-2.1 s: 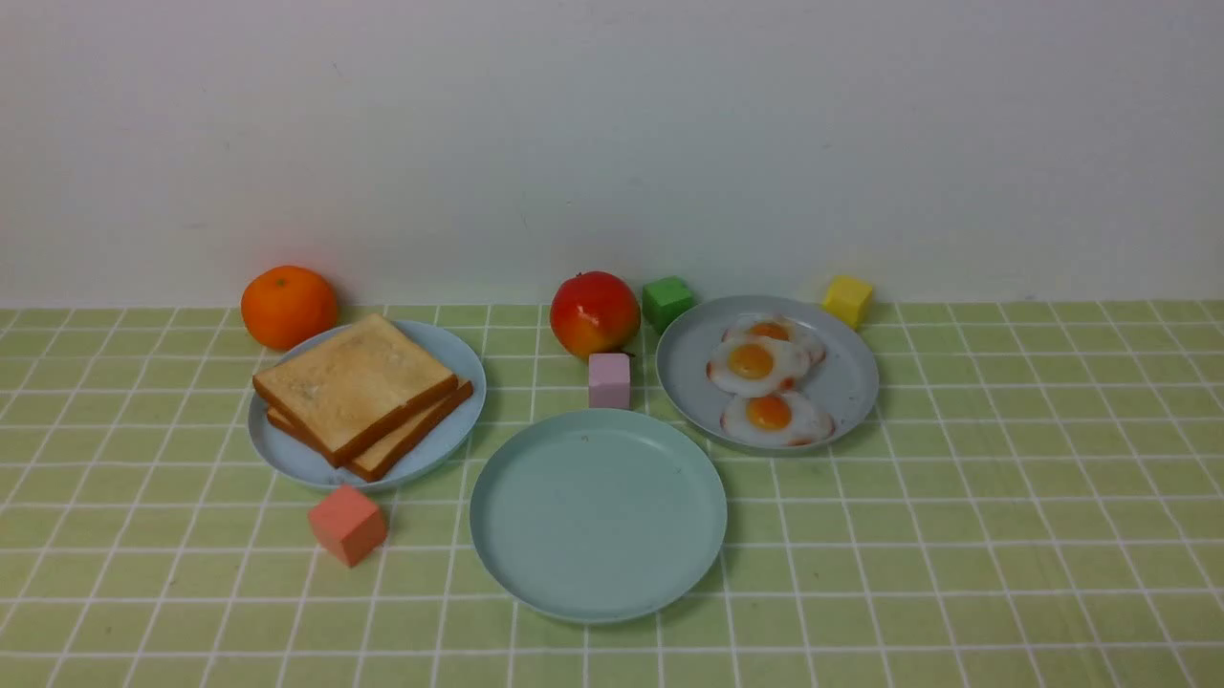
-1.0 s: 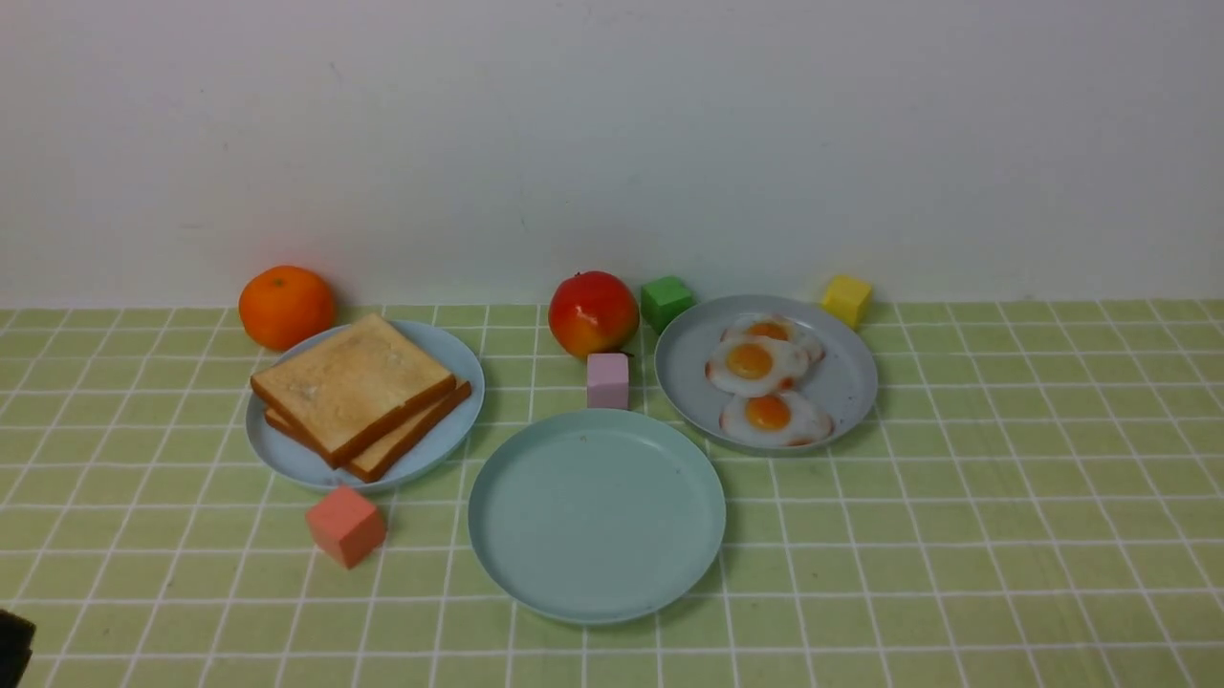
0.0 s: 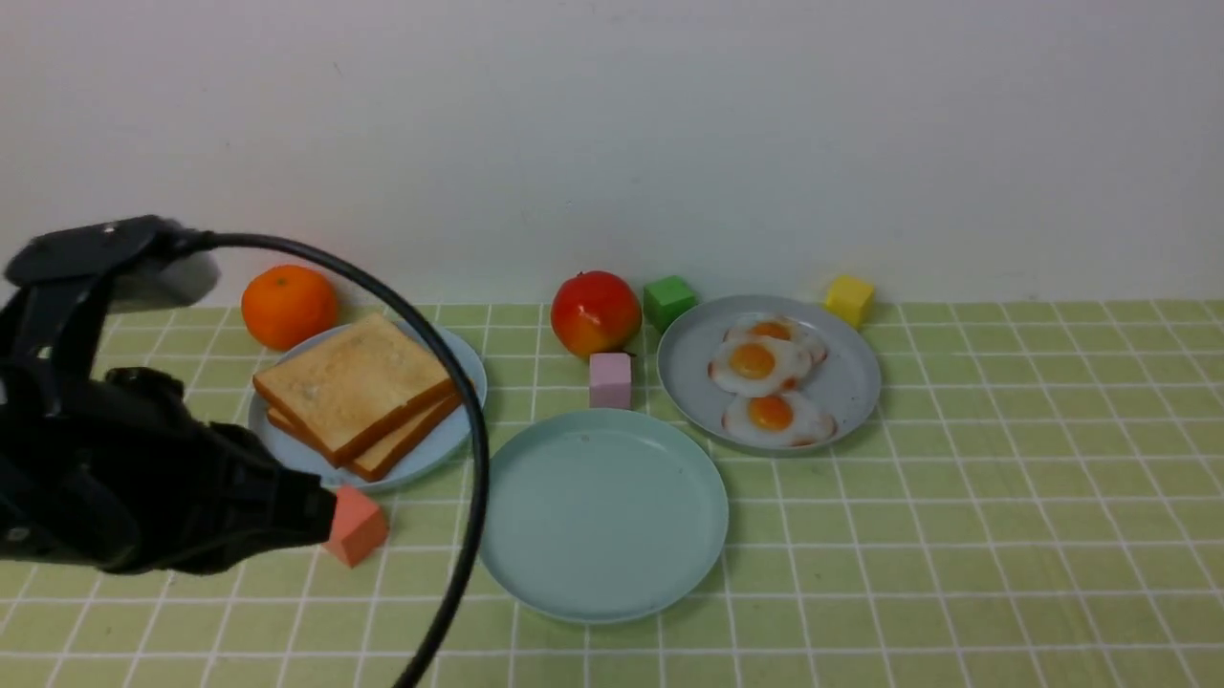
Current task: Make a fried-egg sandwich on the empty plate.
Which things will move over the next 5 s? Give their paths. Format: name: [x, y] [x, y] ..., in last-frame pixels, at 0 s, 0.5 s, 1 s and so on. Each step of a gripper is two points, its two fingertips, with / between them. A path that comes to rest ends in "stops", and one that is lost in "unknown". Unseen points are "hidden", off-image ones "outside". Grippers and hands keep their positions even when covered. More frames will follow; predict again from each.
slice of toast: [356, 388] [356, 388] [356, 388] [356, 388] [377, 384] [412, 376] [472, 391] [601, 477] [604, 495] stops
robot's left gripper: [316, 522]/[316, 522] [382, 437]/[382, 437] [362, 394]/[377, 400] [362, 378]/[408, 407] [367, 409]/[407, 435] [380, 415]/[384, 418] [537, 405]/[542, 409] [634, 490]/[638, 495] [612, 489]/[646, 527] [613, 337]/[619, 340] [387, 456]/[387, 456]
robot's right gripper: outside outside outside outside outside outside outside outside outside [1026, 478]/[1052, 476] [840, 371]/[868, 384]

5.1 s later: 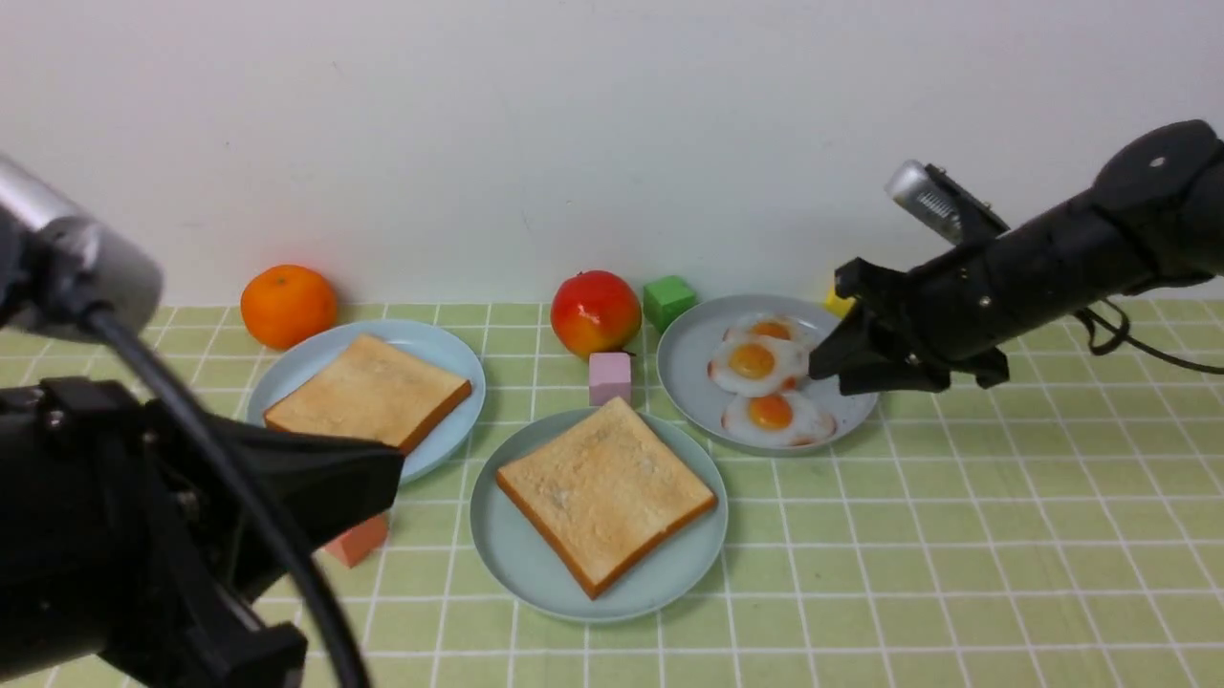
fried egg: [757, 365] [757, 365] [757, 365] [757, 365] [752, 365] [683, 413] [615, 461] [595, 481] [604, 484] stops
robot's left gripper: [382, 476]/[382, 476] [388, 428]/[388, 428] [397, 430]/[397, 430] [397, 429]/[397, 429] [401, 430]/[401, 430] [398, 437]/[398, 437] [392, 460]/[394, 461] [390, 471]/[393, 474] [426, 548]/[431, 551] [389, 437]/[389, 437] [382, 399]/[416, 414]
robot's right gripper: [813, 365]/[841, 380] [792, 340]/[828, 362] [786, 344]/[820, 368] [777, 353]/[808, 378] [784, 358]/[794, 367] [775, 258]/[783, 265] [622, 425]/[633, 431] [630, 445]/[651, 456] [728, 388]/[764, 394] [1045, 405]/[1046, 404] [1168, 440]/[1171, 438]

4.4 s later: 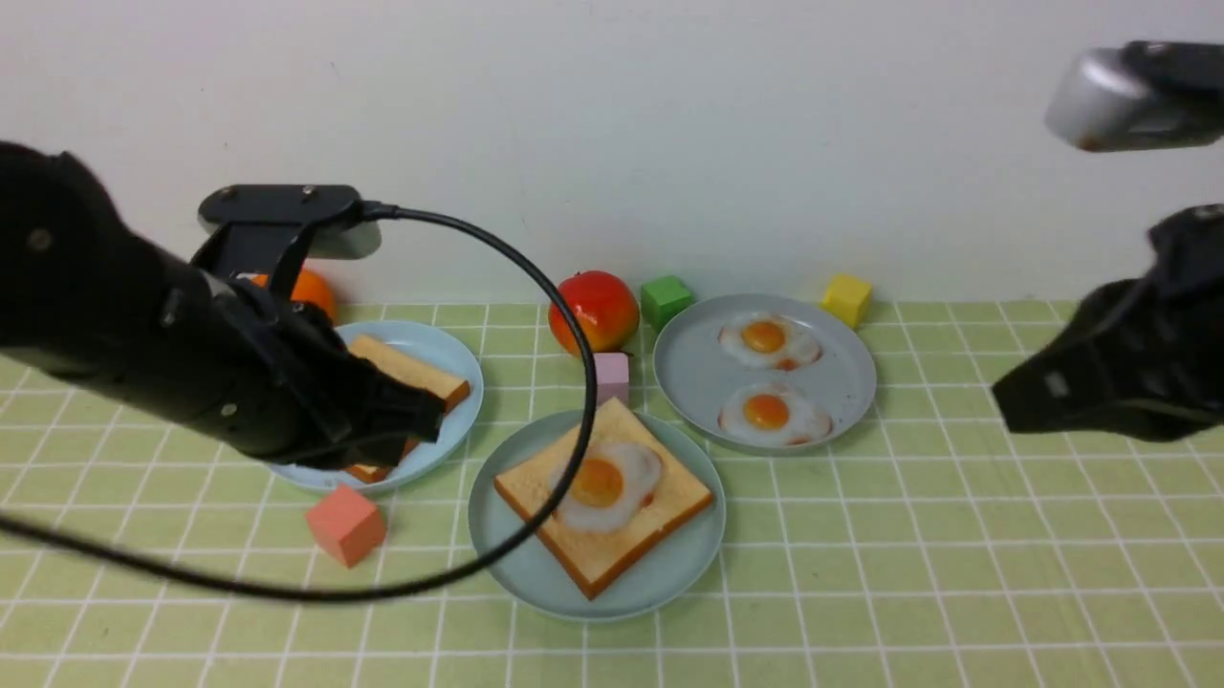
slice of toast: [367, 407] [367, 407] [367, 407] [364, 397] [456, 402] [607, 462] [608, 476] stops
robot's left gripper: [394, 452]/[394, 452] [385, 409]/[410, 418] [395, 408]/[437, 433] [403, 422]/[418, 431] [502, 363]/[507, 367] [651, 473]/[655, 478] [644, 491]/[656, 507] [623, 442]/[662, 483] [378, 254]/[378, 254] [117, 617]/[117, 617] [153, 675]/[153, 675]
robot's right gripper: [1005, 404]/[1005, 404] [1164, 424]/[1167, 423] [1146, 471]/[1150, 469] [1147, 472]/[1153, 469] outside outside outside outside outside outside outside

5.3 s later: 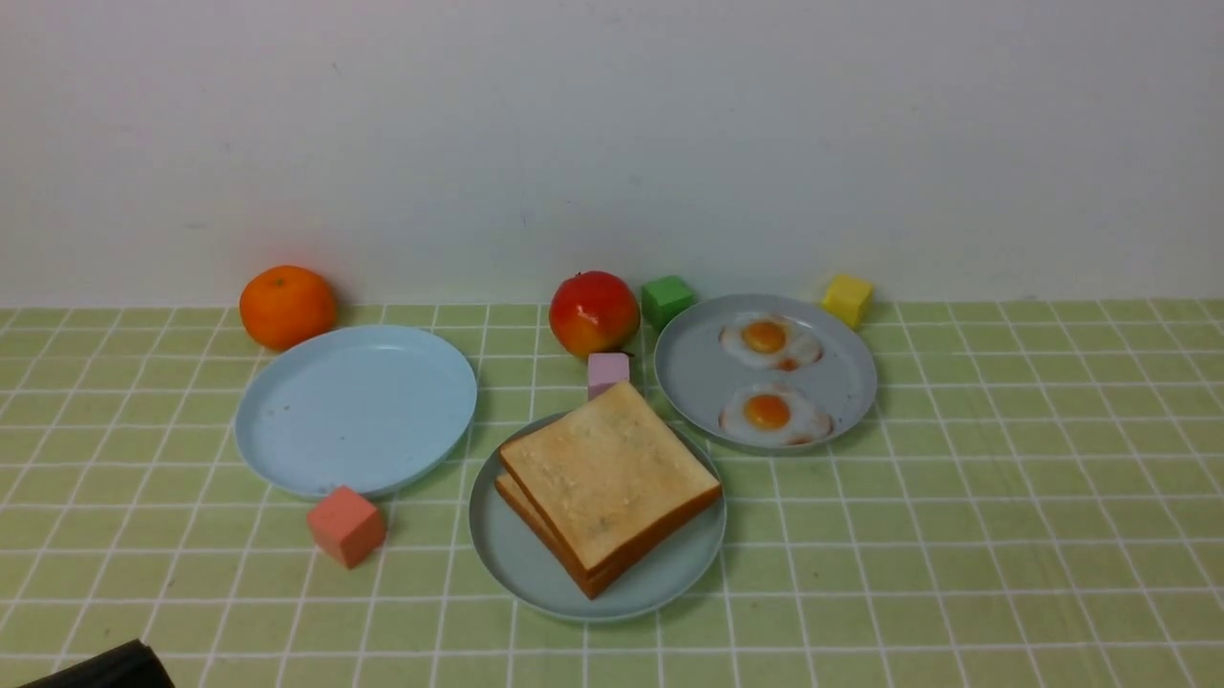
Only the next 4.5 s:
robot's left gripper: [154, 677]/[154, 677] outside outside outside [158, 686]/outside outside outside outside stops

